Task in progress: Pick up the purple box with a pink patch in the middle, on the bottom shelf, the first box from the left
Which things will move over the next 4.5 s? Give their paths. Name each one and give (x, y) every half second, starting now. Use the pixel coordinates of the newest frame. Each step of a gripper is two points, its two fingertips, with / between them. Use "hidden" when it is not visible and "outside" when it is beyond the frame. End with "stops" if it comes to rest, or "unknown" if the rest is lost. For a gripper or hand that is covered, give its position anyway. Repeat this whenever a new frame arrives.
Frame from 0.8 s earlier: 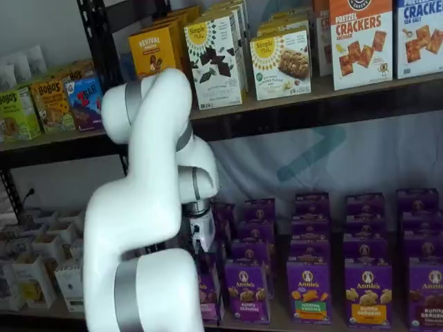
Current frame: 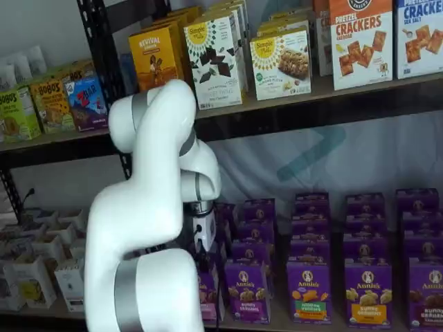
purple box with pink patch: (199, 291) (199, 291) (199, 291) (199, 291) (199, 291) (199, 291) (198, 292) (198, 294) (198, 297) (198, 300)
gripper: (205, 269)/(213, 251) (202, 276)/(209, 258) (202, 282)/(209, 263) (202, 286)/(210, 267) (204, 286)/(209, 272) (205, 285)/(210, 274) (206, 284)/(209, 277) (206, 283)/(209, 275) (203, 284)/(206, 277) (206, 288)/(209, 280)

